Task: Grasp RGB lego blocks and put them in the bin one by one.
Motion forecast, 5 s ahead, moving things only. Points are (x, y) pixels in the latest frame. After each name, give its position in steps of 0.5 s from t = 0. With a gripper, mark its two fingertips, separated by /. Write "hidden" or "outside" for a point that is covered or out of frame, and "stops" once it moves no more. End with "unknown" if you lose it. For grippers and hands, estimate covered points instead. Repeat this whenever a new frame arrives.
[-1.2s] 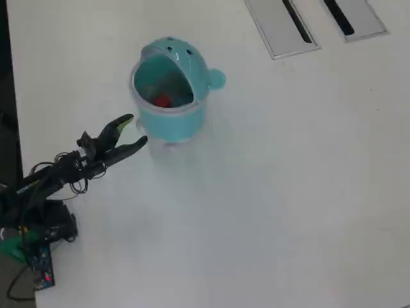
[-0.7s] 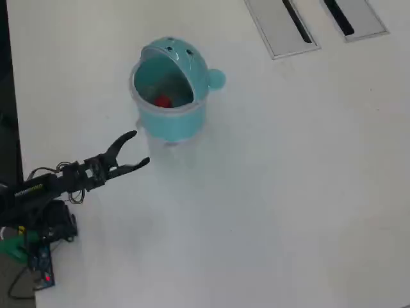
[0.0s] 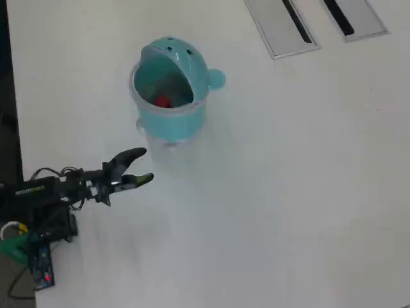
gripper: (149, 151)/(153, 168) (154, 172)/(153, 186) (151, 188)/(147, 199) (143, 197)/(138, 207) (140, 197)/(136, 207) (140, 199)/(135, 208) (137, 206)/(129, 214) stops

